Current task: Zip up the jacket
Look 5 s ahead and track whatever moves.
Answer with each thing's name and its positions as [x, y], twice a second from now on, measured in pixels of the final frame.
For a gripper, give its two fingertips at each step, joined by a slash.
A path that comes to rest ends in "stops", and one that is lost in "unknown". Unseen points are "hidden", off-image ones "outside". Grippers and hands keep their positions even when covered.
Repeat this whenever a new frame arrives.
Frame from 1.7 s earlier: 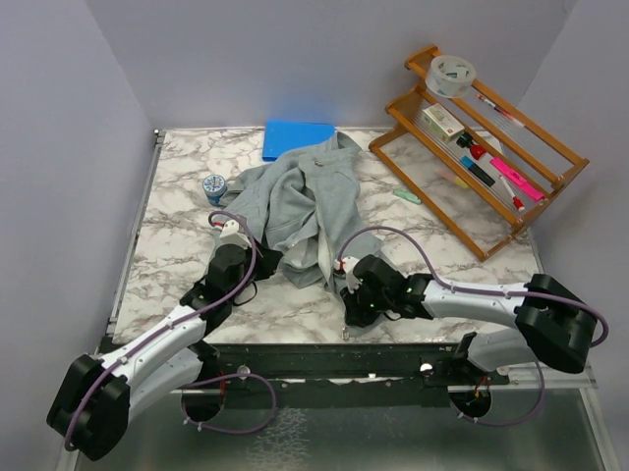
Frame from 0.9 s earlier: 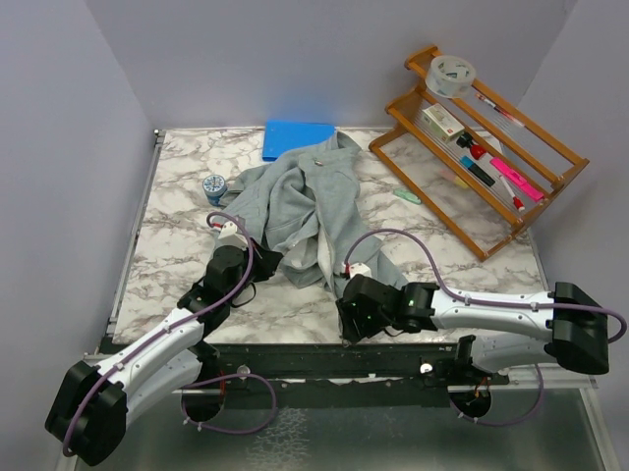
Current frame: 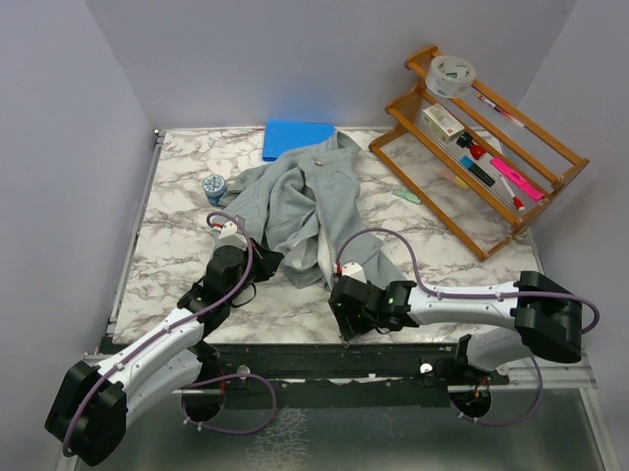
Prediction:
robot's left gripper: [280, 253]/[280, 253] [280, 253]/[280, 253] [281, 253]/[281, 253] [293, 244]/[293, 244] [295, 230]/[295, 230] [300, 230]/[300, 230] stops
robot's right gripper: [342, 330]/[363, 319] [344, 327]/[356, 321] [343, 322]/[343, 322] [329, 289]/[329, 289] [329, 264]/[329, 264] [314, 250]/[314, 250] [312, 243]/[312, 243] stops

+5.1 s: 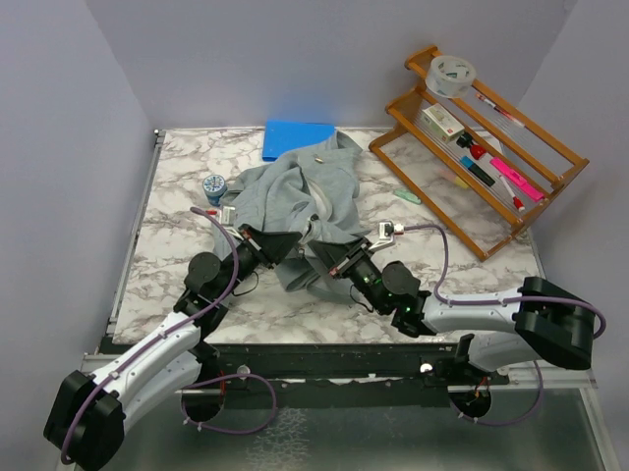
robot's left gripper: [299, 231]/[299, 231] [282, 242]/[282, 242] [280, 243]/[280, 243] [279, 244]/[279, 244] [279, 244]/[279, 244] [279, 244]/[279, 244] [278, 244]/[278, 244] [277, 243]/[277, 243] [281, 235]/[281, 235] [282, 232]/[282, 232] [287, 221]/[287, 221]
robot's right gripper: [311, 241]/[311, 241] [341, 277]/[341, 277] [334, 317]/[338, 316] [327, 318]/[340, 313] [317, 314]/[337, 306] [314, 316]/[334, 308] [321, 312]/[326, 310] [329, 305]/[329, 305] [316, 253]/[316, 252] [317, 246]/[318, 245] [310, 235]/[311, 234]

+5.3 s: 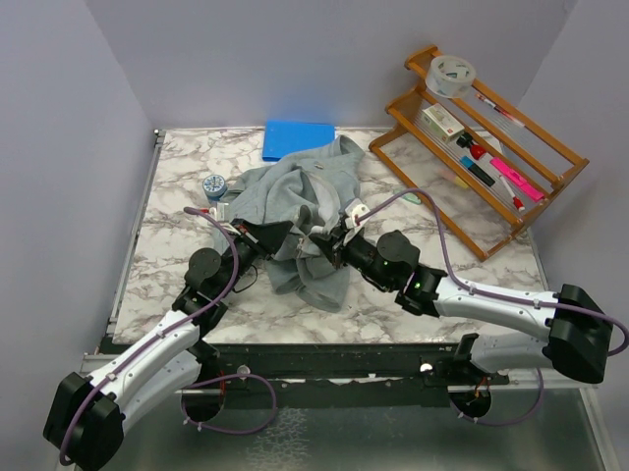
robot's right gripper: [310, 234]/[310, 234] [306, 232]/[307, 231] [303, 230]/[304, 229] [305, 224]/[305, 223] [303, 226]/[304, 225] [302, 228]/[303, 227] [302, 228]/[303, 227] [304, 225]/[304, 225] [306, 222]/[306, 221] [306, 223]/[307, 222] [314, 232]/[314, 232]

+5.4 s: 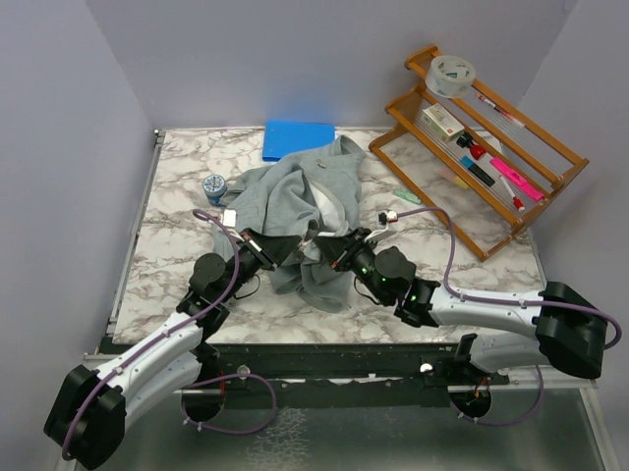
robot's left gripper: [299, 235]/[299, 235] [303, 246]/[303, 246] [305, 264]/[305, 264] [306, 268]/[306, 268] [307, 271]/[307, 271] [293, 267]/[293, 267] [289, 272]/[289, 272] [292, 284]/[292, 284] [299, 282]/[299, 282] [300, 261]/[300, 261] [300, 260]/[300, 260]
robot's right gripper: [318, 235]/[318, 235] [320, 244]/[320, 244] [320, 262]/[323, 262] [331, 267]/[338, 264] [330, 261]/[343, 247] [331, 299]/[353, 281] [297, 311]/[322, 304] [309, 287]/[332, 284] [325, 271]/[345, 257] [332, 292]/[354, 281] [329, 291]/[358, 283]

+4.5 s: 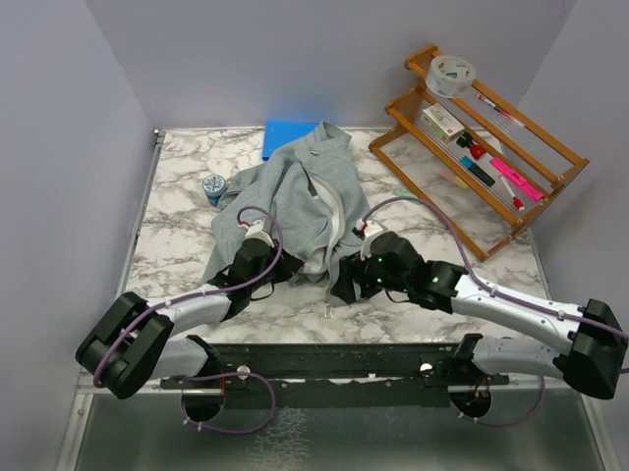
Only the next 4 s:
robot's right gripper: [332, 289]/[353, 279] [330, 292]/[359, 283] [327, 299]/[356, 290] [328, 299]/[353, 290] [332, 299]/[359, 290] [336, 302]/[361, 294] [334, 302]/[361, 293] [330, 301]/[357, 292] [339, 295]/[341, 295]

